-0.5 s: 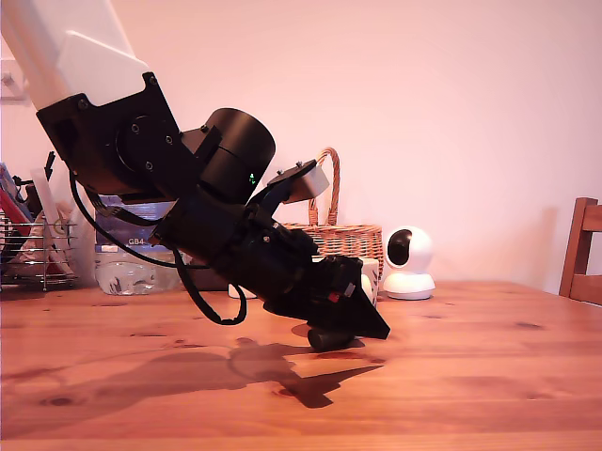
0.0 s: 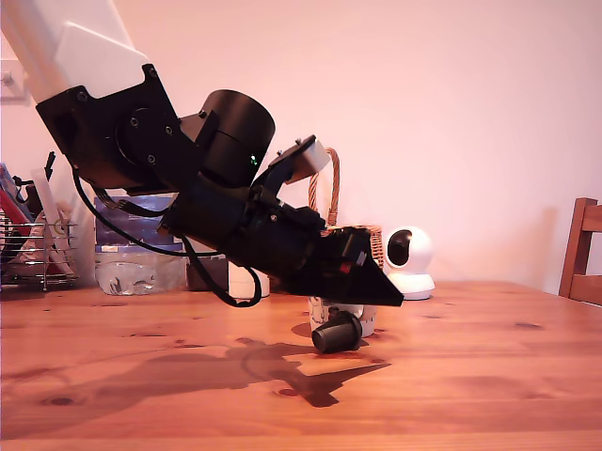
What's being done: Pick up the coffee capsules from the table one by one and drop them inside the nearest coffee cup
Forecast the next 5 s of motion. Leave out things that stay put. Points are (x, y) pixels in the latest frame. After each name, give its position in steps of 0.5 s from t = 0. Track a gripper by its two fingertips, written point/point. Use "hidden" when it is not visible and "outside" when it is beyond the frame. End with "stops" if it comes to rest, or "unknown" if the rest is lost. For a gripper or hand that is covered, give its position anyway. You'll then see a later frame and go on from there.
black coffee capsule: (337, 332) (337, 332) (337, 332) (337, 332) (337, 332) (343, 334) (350, 337) (355, 319) (358, 221) (342, 181) (326, 181)
gripper: (369, 297)/(402, 300) (334, 287)/(368, 292) (287, 286)/(320, 290) (292, 297)/(326, 300) (311, 320)/(345, 324) (322, 337)/(357, 340) (331, 339)/(346, 341) (355, 352)/(368, 352) (370, 212)/(382, 207) (324, 203)/(337, 200) (313, 193)/(327, 190)

